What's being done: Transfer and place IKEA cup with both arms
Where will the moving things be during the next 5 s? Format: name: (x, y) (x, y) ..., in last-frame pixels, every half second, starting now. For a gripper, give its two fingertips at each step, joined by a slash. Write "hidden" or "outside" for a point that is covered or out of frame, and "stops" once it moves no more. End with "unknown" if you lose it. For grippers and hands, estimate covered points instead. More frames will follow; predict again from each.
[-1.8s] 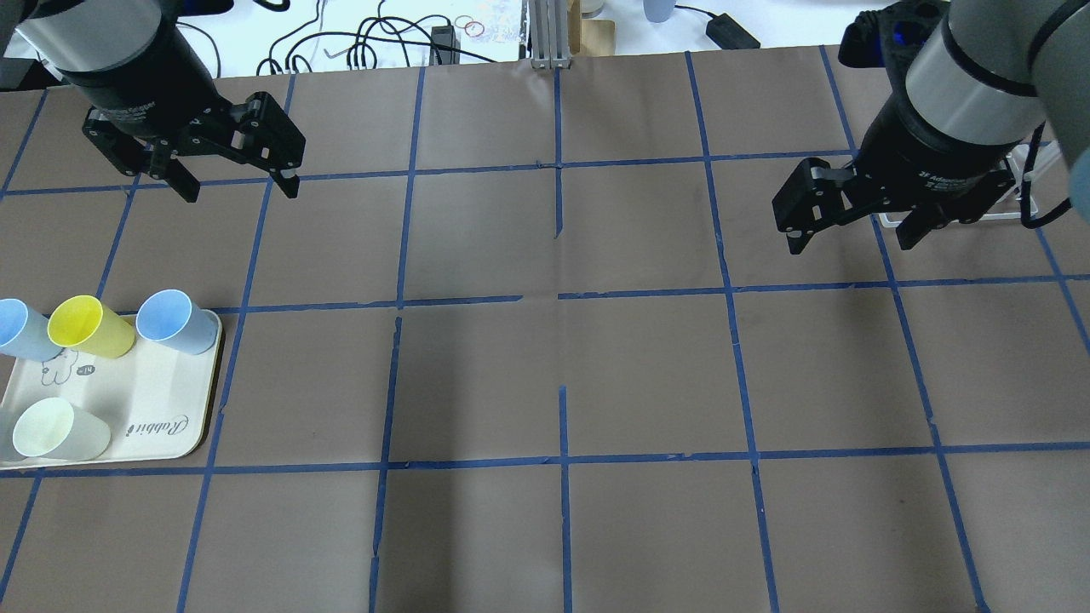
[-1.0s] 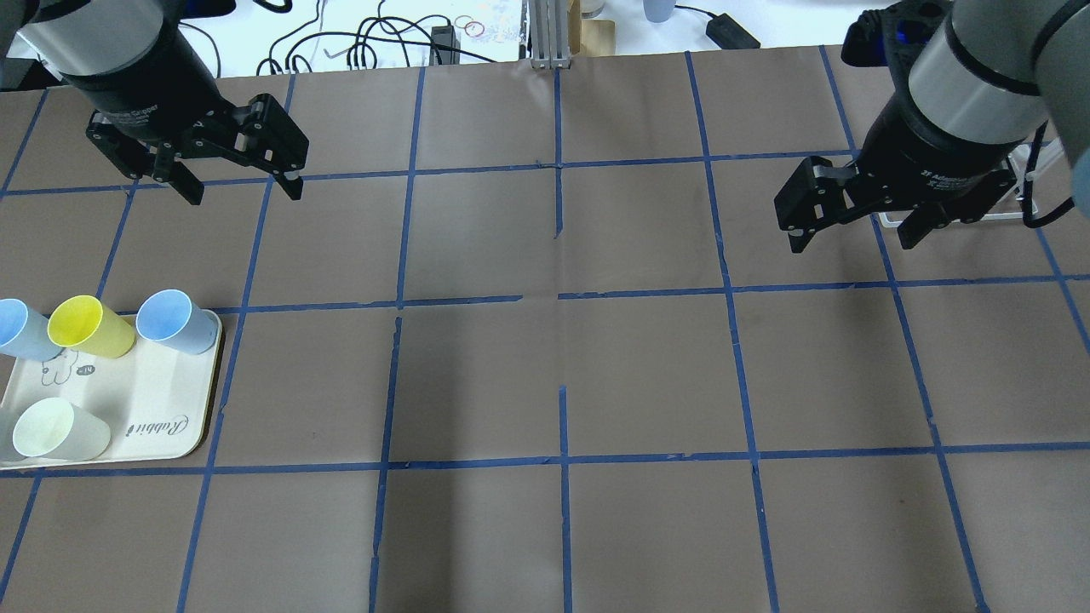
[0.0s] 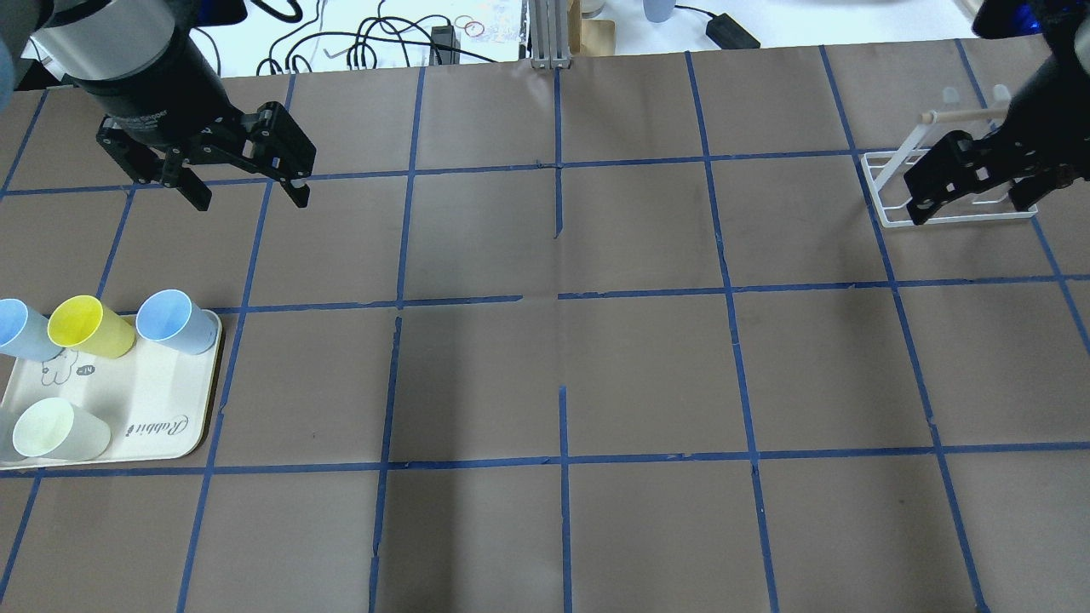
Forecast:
robot's right gripper: (919, 214)/(1014, 202) (988, 198)/(1069, 176) (1001, 186)/(1068, 159) (990, 190)/(1048, 161) (974, 189)/(1028, 159) (964, 190)/(1018, 158) (958, 191)/(1010, 160) (949, 188)/(1000, 157) (946, 187)/(995, 157) (948, 189)/(998, 159) (954, 186)/(990, 164)

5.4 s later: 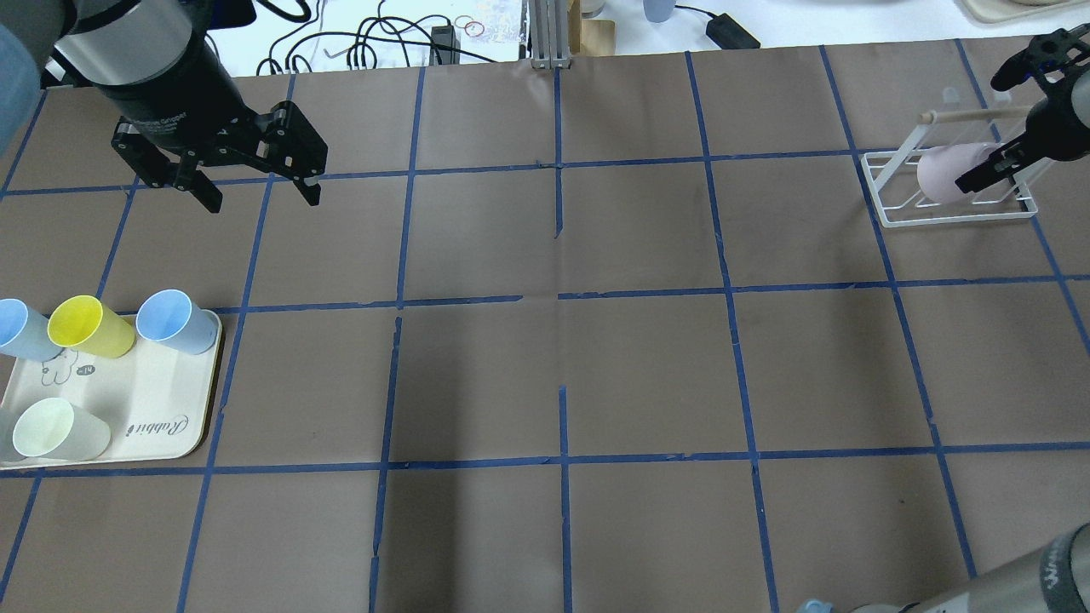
pale pink cup: (961, 172) (961, 158) (962, 145) (889, 142) (748, 119) (661, 68) (626, 95) (593, 125) (571, 131) (553, 127) (552, 119)
robot's left gripper: (222, 205)/(313, 198) (222, 205)/(312, 198) (232, 201)/(321, 192) (233, 201)/(322, 191) (231, 227)/(303, 192) (303, 237)/(330, 171) (438, 205)/(443, 120) (477, 189)/(475, 99) (482, 208)/(485, 131) (492, 226)/(495, 152) (503, 223)/(505, 147)
robot's right gripper: (969, 183)/(1005, 160) (996, 170)/(1036, 145) (1028, 156)/(1073, 126) (896, 157)/(936, 131) (757, 132)/(787, 133) (684, 62)/(695, 104) (632, 77)/(639, 130) (608, 118)/(621, 168) (586, 125)/(602, 177) (577, 113)/(591, 168) (575, 103)/(587, 160)

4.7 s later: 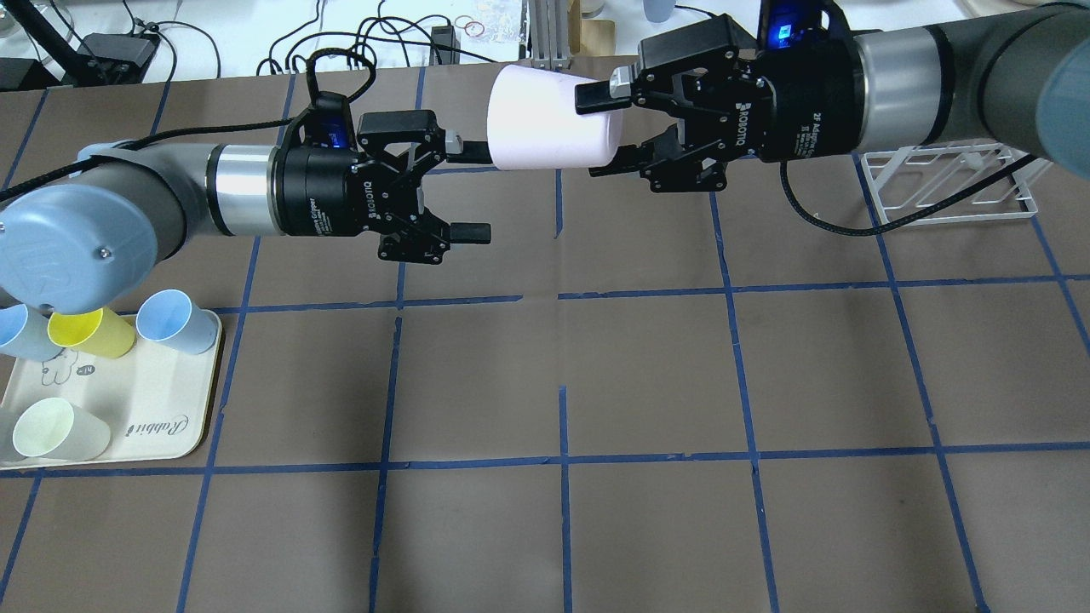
pale pink cup: (552, 119) (552, 119) (540, 123) (538, 123) (537, 123) (535, 124) (536, 125) (545, 126) (541, 139) (474, 215) (350, 303)
robot's left gripper: (495, 229)/(498, 155) (511, 214)/(511, 135) (522, 204)/(522, 130) (531, 192)/(532, 142) (534, 179)/(534, 140) (536, 167)/(536, 147) (536, 158)/(536, 154) (537, 159)/(537, 155) (534, 161)/(534, 157) (466, 235)/(467, 232) (306, 313)/(308, 312)
robot's right gripper: (575, 105)/(588, 161) (574, 104)/(586, 161) (563, 109)/(577, 166) (562, 109)/(576, 167) (559, 110)/(574, 168) (557, 110)/(572, 168) (557, 110)/(571, 168) (563, 96)/(581, 173) (590, 71)/(606, 162) (693, 52)/(702, 144) (732, 121)/(775, 196)

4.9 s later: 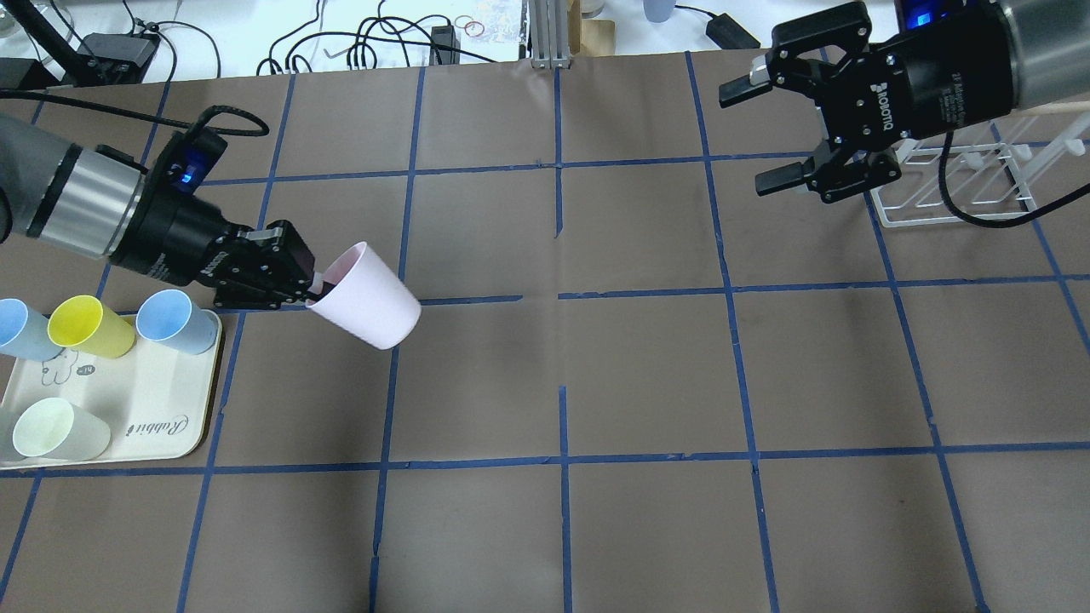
pale pink cup: (366, 296) (296, 324) (226, 352) (157, 379) (146, 387) (158, 400) (160, 402) (160, 403) (160, 405) (156, 415) (155, 417)
robot's left gripper: (343, 300)/(345, 299) (211, 345)/(213, 344) (139, 371)/(142, 371) (121, 380)/(124, 380) (117, 385)/(120, 385) (128, 396)/(130, 395) (129, 397)/(131, 397) (129, 400)/(131, 399) (130, 401)/(132, 401) (125, 403)/(140, 402) (114, 400)/(139, 398)
robot's right gripper: (719, 101)/(752, 182) (792, 187)/(861, 239) (847, 233)/(941, 264) (812, 246)/(908, 263) (792, 249)/(888, 261) (781, 260)/(877, 272) (788, 262)/(888, 271) stops

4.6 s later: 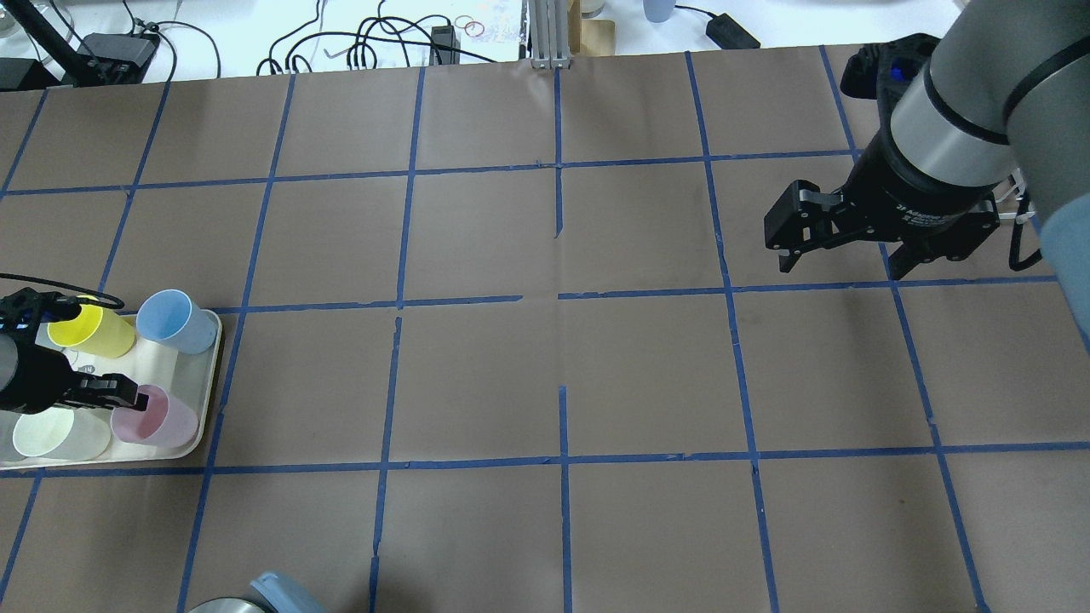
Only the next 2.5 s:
robot's left gripper: (123, 403)/(142, 401) (110, 399)/(139, 397) (67, 379)/(127, 374) (86, 306)/(159, 301) (203, 249)/(295, 240) (221, 213)/(320, 209)
robot's right gripper: (789, 263)/(889, 271) (790, 264)/(890, 271) (790, 264)/(890, 271) (790, 282)/(891, 287) (795, 289)/(896, 286) (797, 288)/(898, 284)

